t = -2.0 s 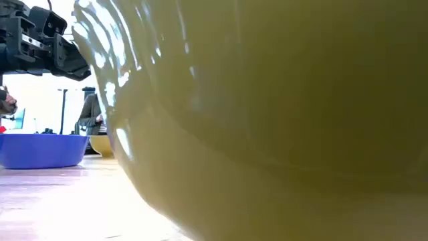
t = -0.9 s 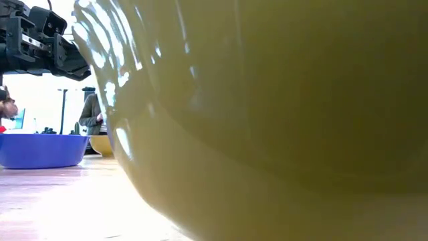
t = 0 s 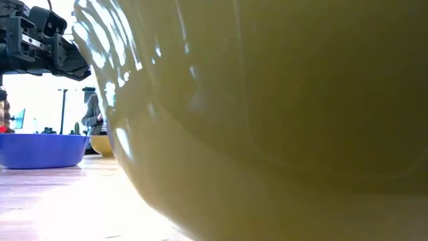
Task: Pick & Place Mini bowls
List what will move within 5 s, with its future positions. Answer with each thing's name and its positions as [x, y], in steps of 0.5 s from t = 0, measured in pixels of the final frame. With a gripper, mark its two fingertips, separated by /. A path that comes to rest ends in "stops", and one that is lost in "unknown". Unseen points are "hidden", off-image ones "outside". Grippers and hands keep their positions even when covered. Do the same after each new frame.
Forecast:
black robot gripper: [110, 72]/[104, 74] [110, 72]/[104, 74] [110, 72]/[104, 74] [110, 70]/[103, 71] [108, 66]/[102, 68] [107, 63]/[100, 64] [107, 66]/[100, 67] [108, 73]/[100, 74] [110, 90]/[100, 91] [115, 104]/[103, 105] [119, 112]/[105, 113]

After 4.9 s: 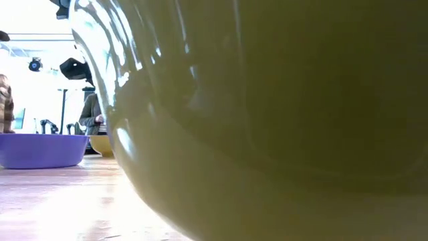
small yellow bowl: [109, 145] [109, 145] [109, 145] [109, 145] [109, 145] [109, 145] [108, 145] [107, 145] [105, 145] [103, 141] [100, 138]
black robot gripper: [119, 112]/[105, 112] [121, 115]/[106, 116] [122, 118]/[107, 119] [123, 128]/[108, 128] [125, 139]/[111, 137] [126, 144]/[112, 143] [121, 145]/[111, 145] [117, 146]/[110, 146] [113, 146]/[109, 147] [112, 141]/[108, 142] [111, 136]/[107, 137]

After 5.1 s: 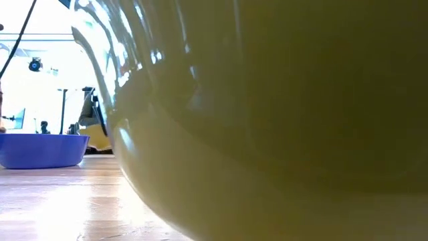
small yellow bowl: [100, 137] [103, 116] [110, 90] hidden hidden hidden hidden hidden hidden hidden hidden
black robot gripper: [110, 135]/[106, 136] [116, 114]/[112, 116] [124, 88]/[120, 89] outside outside outside outside outside outside outside outside

